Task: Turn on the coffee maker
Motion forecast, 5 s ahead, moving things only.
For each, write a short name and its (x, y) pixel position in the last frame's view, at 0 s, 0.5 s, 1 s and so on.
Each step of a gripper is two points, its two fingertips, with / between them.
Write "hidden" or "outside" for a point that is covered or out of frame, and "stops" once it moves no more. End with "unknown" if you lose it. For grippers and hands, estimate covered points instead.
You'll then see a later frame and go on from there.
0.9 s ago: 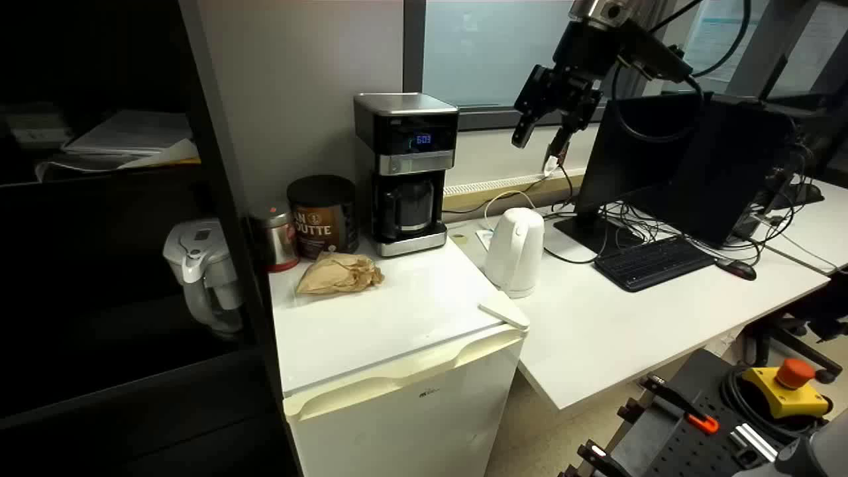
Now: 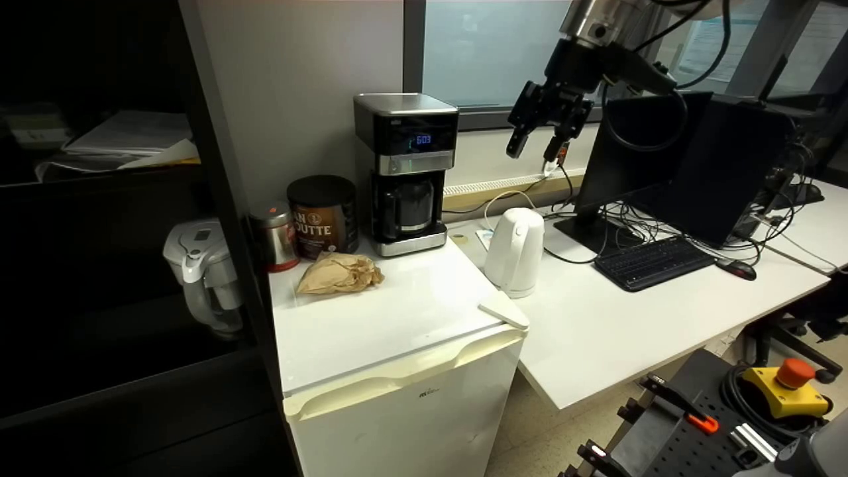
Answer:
gripper: (547, 160)/(513, 158) (505, 183)/(486, 185) (459, 183)/(458, 183) (428, 177)/(427, 177) (407, 171)/(406, 171) (395, 171)/(394, 171) (390, 175)/(389, 175) (390, 174)/(389, 174) (391, 173)/(389, 174) (397, 172)/(395, 172) (411, 172)/(410, 172)

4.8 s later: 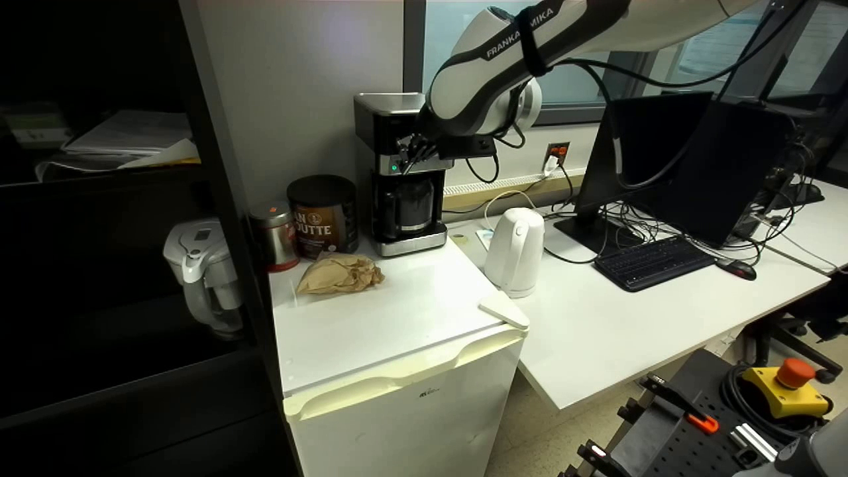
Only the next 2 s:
gripper: (404, 170)/(403, 171) (426, 186)/(425, 186) (455, 201)/(453, 202) (478, 213)/(477, 214) (490, 229)/(489, 230)

